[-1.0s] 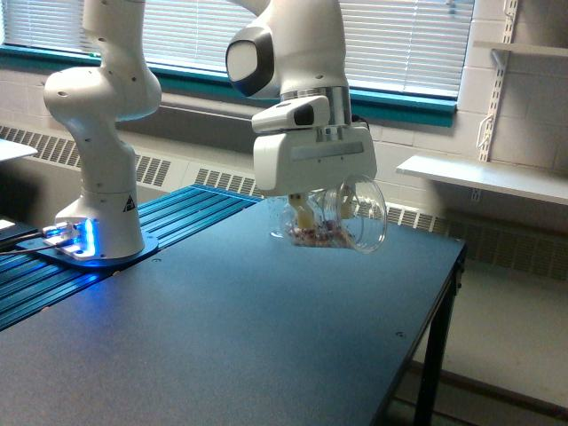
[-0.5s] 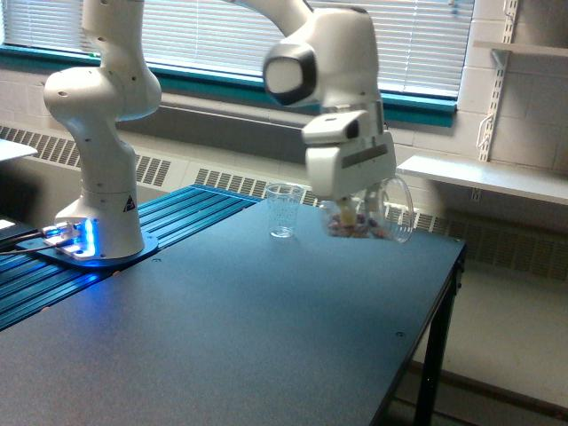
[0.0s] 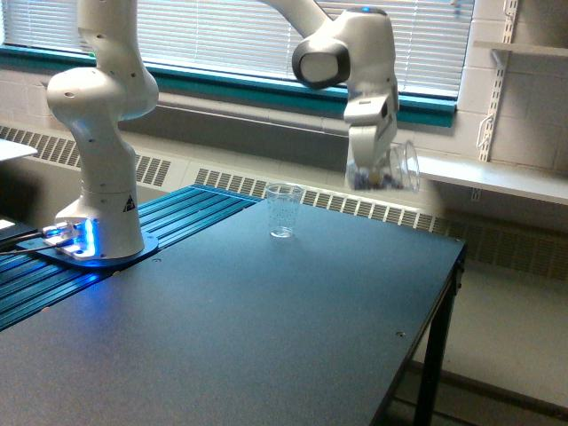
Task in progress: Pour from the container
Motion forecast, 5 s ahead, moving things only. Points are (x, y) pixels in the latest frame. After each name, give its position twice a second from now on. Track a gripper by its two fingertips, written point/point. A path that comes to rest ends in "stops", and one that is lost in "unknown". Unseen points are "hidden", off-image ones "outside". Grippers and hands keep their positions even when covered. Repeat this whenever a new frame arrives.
plain clear plastic cup: (383, 169) (376, 128) (350, 121) (324, 116) (304, 113) (288, 120) (276, 132) (267, 142) (261, 148) stops
small reddish beans: (375, 181) (370, 138) (345, 132) (320, 126) (300, 123) (285, 128) (274, 141) (267, 152) (260, 157) (267, 163) (284, 172)
gripper: (379, 174)/(380, 172) (371, 132)/(371, 130) (348, 124)/(349, 122) (319, 121)/(319, 119) (299, 115)/(300, 114) (285, 123)/(286, 121) (272, 136)/(273, 135) (263, 145)/(264, 143) (257, 151)/(258, 150) (256, 151)/(258, 150) (261, 150)/(262, 149)

